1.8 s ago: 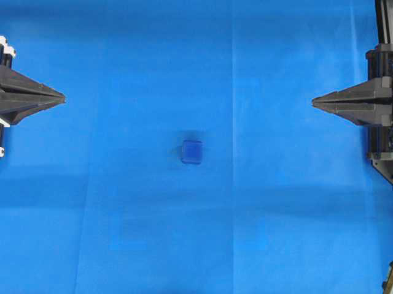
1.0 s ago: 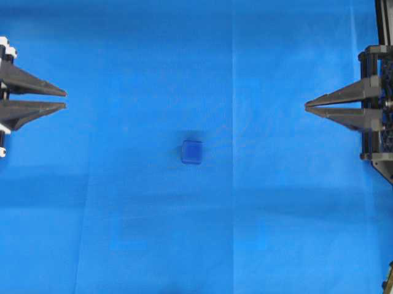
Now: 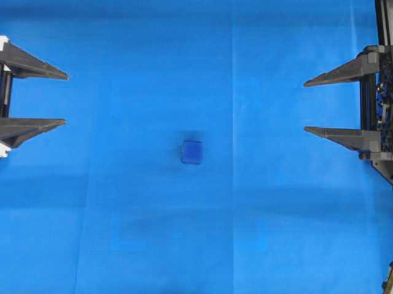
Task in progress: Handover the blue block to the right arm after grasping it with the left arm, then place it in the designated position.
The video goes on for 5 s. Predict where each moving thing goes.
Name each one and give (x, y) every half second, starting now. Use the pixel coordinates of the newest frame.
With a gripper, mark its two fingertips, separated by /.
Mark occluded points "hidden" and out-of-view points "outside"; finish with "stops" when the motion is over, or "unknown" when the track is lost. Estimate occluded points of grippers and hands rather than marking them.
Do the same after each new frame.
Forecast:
left gripper: (69, 77)/(66, 122) (116, 82)/(115, 125) (183, 83)/(183, 127) (203, 92)/(204, 133) (199, 100)/(202, 141) (193, 106)/(196, 147) (193, 108)/(196, 149) (193, 108)/(196, 149) (196, 116)/(199, 155) (196, 123)/(198, 159) (194, 130)/(197, 162)

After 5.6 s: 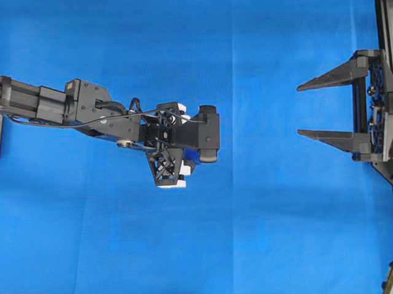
blue block: (192, 152) (189, 147) (187, 142) (184, 138) (180, 134) (178, 132) (178, 132) (178, 129) (172, 123) (160, 117) (156, 116)
left gripper: (193, 138)/(195, 165) (190, 133)/(193, 160) (188, 128)/(191, 155) (186, 124)/(189, 151) (183, 119)/(187, 148) (182, 117)/(186, 146) (182, 117)/(186, 146) (181, 113)/(185, 145) (175, 106)/(178, 141) (164, 100)/(168, 137) (160, 99)/(163, 136)

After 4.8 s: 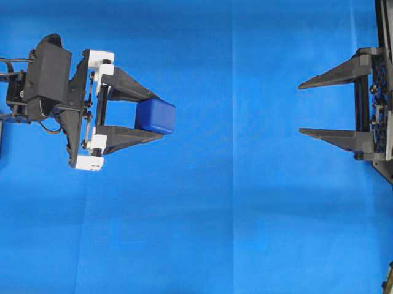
right gripper: (298, 87)/(299, 130) (298, 86)/(298, 130) (301, 89)/(298, 127) (303, 98)/(298, 123) (302, 103)/(296, 123) (302, 103)/(296, 123) (298, 104)/(293, 124) (280, 108)/(278, 127) (220, 108)/(226, 127) (162, 107)/(177, 126) (139, 106)/(157, 125)

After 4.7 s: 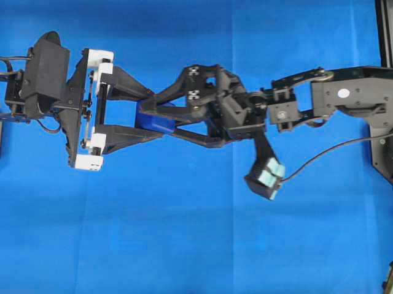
blue block: (156, 116) (156, 115) (156, 115) (156, 114) (166, 113) (209, 113) (252, 113) (259, 113) (260, 112) stops
right gripper: (139, 107)/(157, 126) (138, 106)/(157, 124) (137, 105)/(157, 123) (138, 103)/(157, 121) (149, 100)/(168, 120) (192, 100)/(210, 121) (236, 99)/(252, 123) (244, 97)/(257, 126) (247, 96)/(254, 130) (249, 94)/(251, 133) (250, 93)/(252, 132)

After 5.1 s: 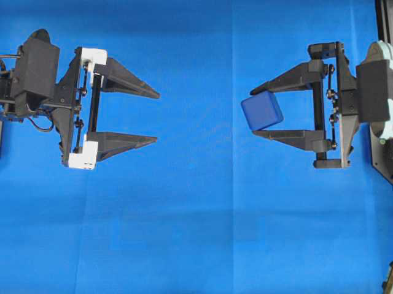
blue block: (262, 110) (262, 110) (264, 111) (275, 116) (278, 117) (278, 117) (252, 129) (217, 144) (195, 153) (186, 155) (187, 157)
right gripper: (250, 92)/(252, 132) (250, 92)/(252, 132) (252, 94)/(254, 132) (266, 100)/(266, 136) (270, 101)/(268, 137) (270, 101)/(268, 137) (245, 113)/(244, 147) (212, 129)/(211, 161) (192, 139)/(191, 169) (183, 142)/(182, 171) (182, 143)/(180, 172)

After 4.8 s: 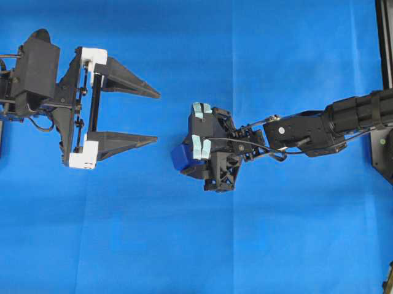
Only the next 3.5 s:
blue block: (184, 157) (192, 157) stops
right gripper: (182, 143)/(180, 172) (182, 142)/(181, 172) (186, 130)/(186, 164) (197, 114)/(197, 153) (228, 90)/(226, 133) (241, 84)/(240, 129) (252, 84)/(254, 130) (253, 83)/(255, 128)

